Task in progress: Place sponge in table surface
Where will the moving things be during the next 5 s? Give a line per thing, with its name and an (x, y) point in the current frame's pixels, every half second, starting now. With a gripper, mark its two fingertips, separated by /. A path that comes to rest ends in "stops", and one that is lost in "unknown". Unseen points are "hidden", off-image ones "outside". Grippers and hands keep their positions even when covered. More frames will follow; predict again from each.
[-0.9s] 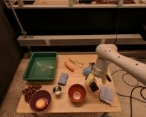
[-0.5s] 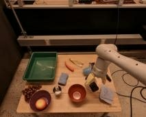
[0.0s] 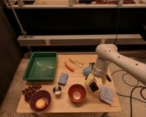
robot's right gripper: (102, 84)/(87, 86) (102, 84)/(87, 86) (101, 83)/(86, 86) (95, 77)/(79, 80) (93, 76)/(77, 78) (92, 75)/(76, 78) (82, 70)/(67, 73) (69, 70)/(54, 73) (69, 75)/(55, 78) (70, 76)/(56, 79) (70, 78)/(56, 80)

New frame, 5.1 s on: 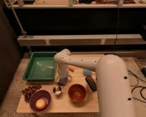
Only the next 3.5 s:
blue sponge: (63, 79) (63, 79) (63, 79) (64, 76) (68, 69) (69, 65) (68, 71) (67, 78)
robot's right gripper: (69, 78)/(55, 81) (69, 78)/(55, 80) (66, 79)/(58, 80) (63, 77)/(62, 77) (66, 69)/(65, 69) (67, 65)/(66, 65) (66, 72)/(65, 72) (64, 80)/(63, 80)

